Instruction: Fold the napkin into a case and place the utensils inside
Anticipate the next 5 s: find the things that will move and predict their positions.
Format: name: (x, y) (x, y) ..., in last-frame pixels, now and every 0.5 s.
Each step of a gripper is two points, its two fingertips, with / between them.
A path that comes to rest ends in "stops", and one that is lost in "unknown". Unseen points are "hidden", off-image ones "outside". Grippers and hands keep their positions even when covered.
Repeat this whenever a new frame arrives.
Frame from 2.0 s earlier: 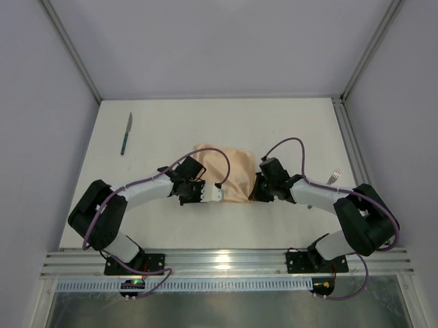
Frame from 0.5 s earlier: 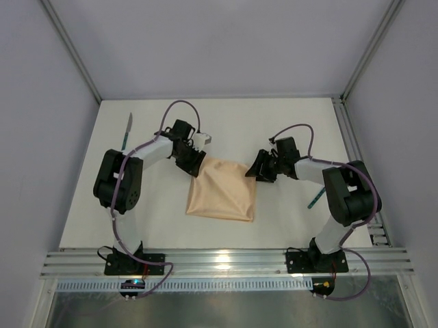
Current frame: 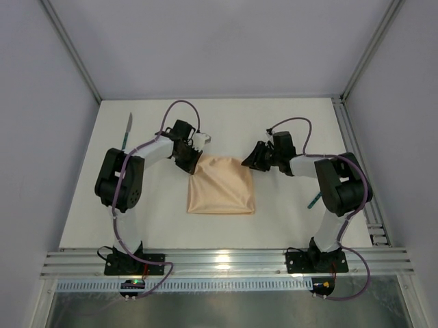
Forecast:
peach cloth napkin: (221, 186) (222, 184) (223, 183) (224, 183) (224, 183) (225, 182) (226, 181) stops
robot's left gripper: (193, 173)/(194, 174) (193, 173)/(194, 173) (193, 172)/(194, 173) (190, 169)/(196, 174) (196, 191)/(199, 201) (194, 204)/(194, 219) (197, 203)/(196, 210) (197, 205)/(197, 205) stops
robot's right gripper: (242, 164)/(246, 166) (231, 164)/(231, 164) (242, 161)/(244, 161) (250, 158)/(259, 158) (248, 196)/(248, 196) (250, 204)/(250, 204) (251, 203)/(251, 203) (250, 193)/(252, 193) (244, 203)/(251, 190) (231, 217)/(234, 203) (213, 213)/(220, 198)

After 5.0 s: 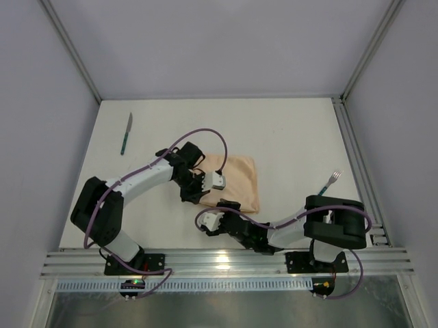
peach cloth napkin: (229, 182) (228, 183) (226, 184) (223, 184) (222, 185) (222, 185) (222, 186) (222, 186) (221, 186) (220, 186) (217, 189)
robot's left gripper: (198, 204)/(198, 204) (198, 202)/(198, 202) (198, 203)/(198, 203) (187, 190)/(189, 205) (187, 191)/(189, 213) (193, 189)/(194, 201) (194, 185)/(196, 204) (196, 195)/(196, 195) (194, 195)/(194, 195) stops
robot's right gripper: (214, 215)/(220, 199) (215, 213)/(219, 199) (222, 202)/(222, 202) (221, 204)/(221, 204) (215, 201)/(215, 201) (213, 205)/(213, 205) (213, 202)/(213, 202) (213, 202)/(214, 200) (227, 213)/(231, 206) (225, 215)/(230, 207) (229, 214)/(229, 214)

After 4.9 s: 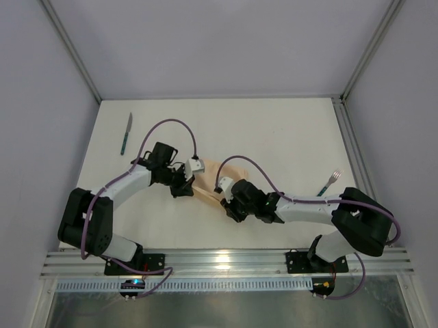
peach cloth napkin: (219, 185) (212, 199) (212, 197) (212, 194) (212, 192) (211, 197) (213, 200) (214, 199) (213, 196) (213, 189) (214, 186)
robot's left gripper: (193, 194)/(193, 194) (184, 208)/(184, 208) (182, 198)/(183, 204) (182, 195)/(183, 203) (183, 197)/(183, 197) (179, 207)/(179, 208) (182, 195)/(185, 200) (181, 200)/(182, 209) (184, 196)/(184, 196) (184, 193)/(184, 193) (186, 188)/(186, 188)
robot's right gripper: (228, 214)/(230, 211) (224, 223)/(224, 223) (219, 219)/(219, 219) (221, 215)/(221, 215) (221, 212)/(221, 212) (222, 222)/(222, 222) (226, 220)/(226, 220) (227, 218)/(227, 218) (226, 217)/(227, 217) (214, 199)/(221, 191) (209, 191)/(217, 183)

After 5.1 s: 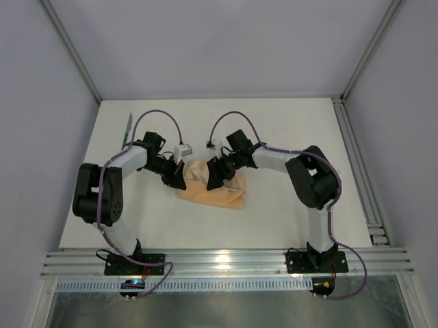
peach cloth napkin: (214, 185) (214, 185) (215, 183) (216, 181) stops
robot's left gripper: (186, 188)/(186, 188) (184, 183)/(184, 183) (185, 182)/(185, 182) (187, 177)/(187, 177) (190, 176)/(190, 176) (191, 177)/(191, 177) (192, 174)/(192, 174) (193, 173)/(193, 173) (194, 173)/(194, 174) (194, 173)/(195, 174) (188, 163)/(197, 169)
robot's right gripper: (208, 189)/(215, 182) (207, 189)/(213, 184) (207, 189)/(213, 183) (208, 180)/(217, 172) (228, 184)/(231, 182) (222, 169)/(224, 169) (218, 170)/(218, 170) (217, 170)/(217, 170) (221, 166)/(221, 166) (230, 191)/(230, 191) (230, 191)/(230, 191)

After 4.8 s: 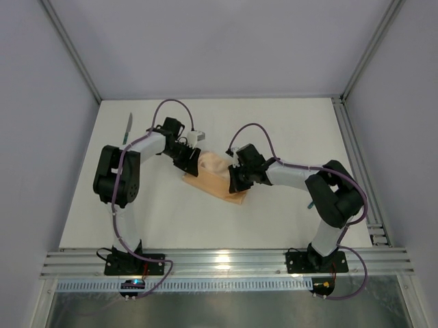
peach cloth napkin: (217, 178) (216, 179) (215, 180) (215, 181) (214, 183) (214, 184) (214, 184) (216, 188) stops
robot's left gripper: (192, 172)/(198, 175) (190, 161)/(195, 165) (189, 179)/(193, 183) (187, 183)/(190, 187) (187, 187)/(190, 192) (203, 172)/(207, 178) (215, 180)/(217, 184) (219, 184)/(221, 188) (219, 188)/(221, 191) (216, 180)/(221, 188) (175, 164)/(186, 169)
robot's right gripper: (230, 191)/(230, 191) (230, 191)/(230, 191) (229, 191)/(229, 191) (232, 189)/(232, 189) (238, 195)/(238, 195) (232, 167)/(232, 167) (236, 179)/(236, 179) (236, 176)/(236, 176) (237, 174)/(237, 174) (243, 164)/(243, 164) (231, 179)/(232, 179)

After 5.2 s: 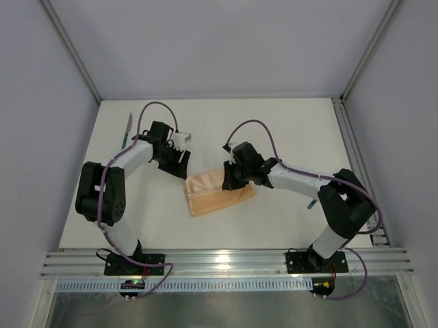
robot's left gripper: (176, 173)/(186, 178) (182, 180)/(190, 183) (186, 183)/(190, 184) (193, 184)/(193, 184) (201, 191)/(201, 191) (200, 209)/(200, 209) (198, 213)/(198, 213) (198, 213)/(198, 213) (198, 213)/(198, 213) (198, 213)/(198, 213) (205, 201)/(206, 210)
robot's right gripper: (224, 187)/(224, 187) (223, 194)/(223, 194) (219, 198)/(219, 198) (218, 198)/(218, 198) (215, 196)/(215, 196) (214, 195)/(214, 195) (224, 190)/(226, 190) (221, 176)/(233, 178) (216, 173)/(229, 175) (222, 176)/(222, 176) (221, 176)/(221, 176)

